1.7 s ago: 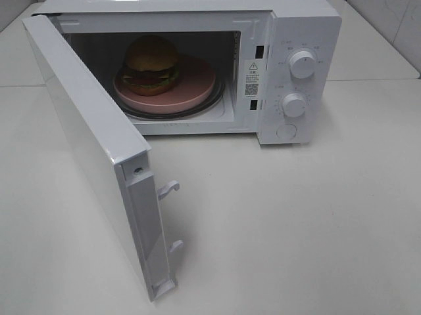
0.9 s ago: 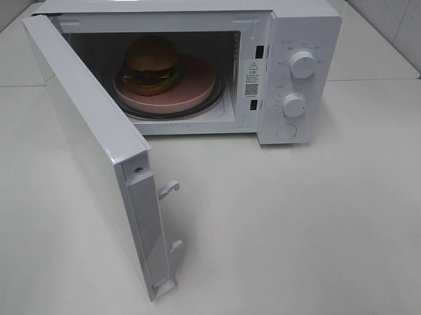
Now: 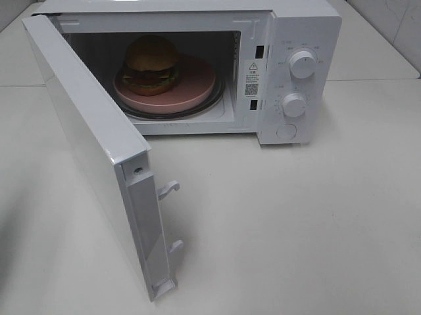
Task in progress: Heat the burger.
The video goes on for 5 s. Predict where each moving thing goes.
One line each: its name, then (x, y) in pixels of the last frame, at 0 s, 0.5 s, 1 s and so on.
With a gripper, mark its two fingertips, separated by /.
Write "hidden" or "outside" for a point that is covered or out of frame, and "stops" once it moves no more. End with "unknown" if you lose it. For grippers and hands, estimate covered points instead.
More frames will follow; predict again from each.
white microwave door: (102, 144) (102, 144) (102, 144) (102, 144) (126, 131) (148, 119) (154, 111) (156, 96) (157, 85) stops
left gripper: outside outside outside (60, 113)/(60, 118) (73, 111)/(74, 116) (88, 108)/(89, 112) (95, 92)/(97, 97) (118, 83)/(120, 87) (145, 77)/(147, 80) (164, 76)/(166, 79) (173, 77)/(175, 80)

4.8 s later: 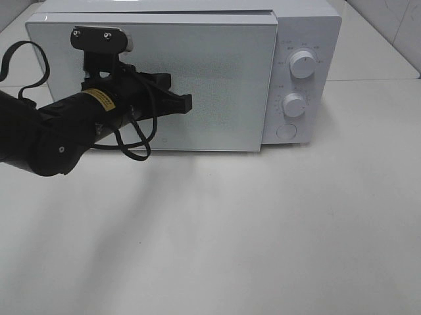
left gripper: (168, 78)/(170, 81) (181, 75)/(183, 78) (193, 71)/(196, 74) (199, 64)/(201, 67) (203, 56)/(206, 59) (212, 99)/(214, 102) (203, 149)/(205, 154) (121, 141)/(122, 145) (65, 138)/(66, 142) outside outside

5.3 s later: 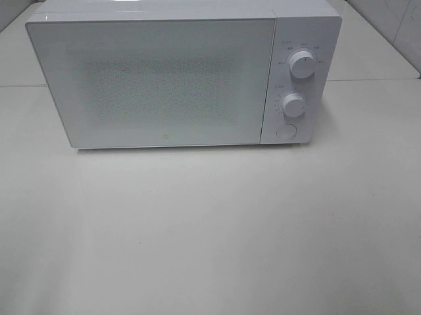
right gripper: outside outside outside outside outside outside outside outside outside (373, 99)/(408, 103) (309, 123)/(357, 123)

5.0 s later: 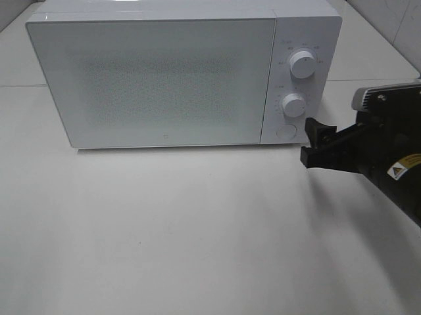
right gripper: (309, 123)/(357, 123) (287, 107)/(331, 108) (275, 103)/(318, 104) (273, 104)/(315, 104) (272, 104)/(313, 104) (276, 103)/(310, 104) (280, 103)/(307, 104) (284, 102)/(303, 106) (290, 97)/(296, 113) (293, 94)/(290, 118) (292, 93)/(284, 120)

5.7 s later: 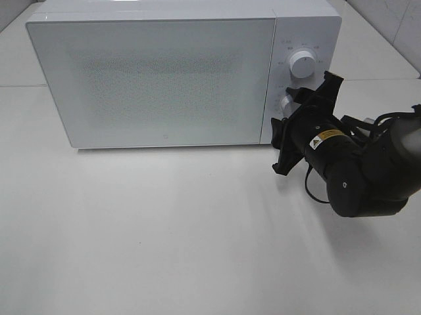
right gripper: (290, 91)/(276, 123) (303, 92)/(292, 127) (316, 92)/(307, 131) (329, 95)/(323, 126) (341, 101)/(339, 109) (326, 167)/(330, 165) outside outside outside outside outside

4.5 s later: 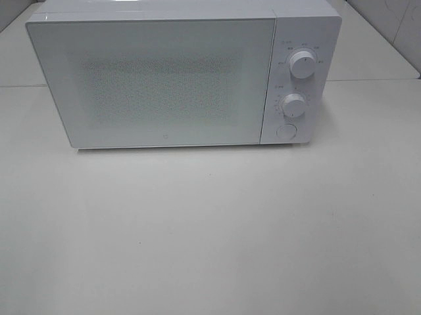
right gripper: outside outside outside outside outside (397, 102)/(394, 108) (363, 115)/(361, 120) (330, 129)/(329, 133) (306, 131)/(305, 136) (292, 135)/(291, 139) (282, 131)/(281, 135)

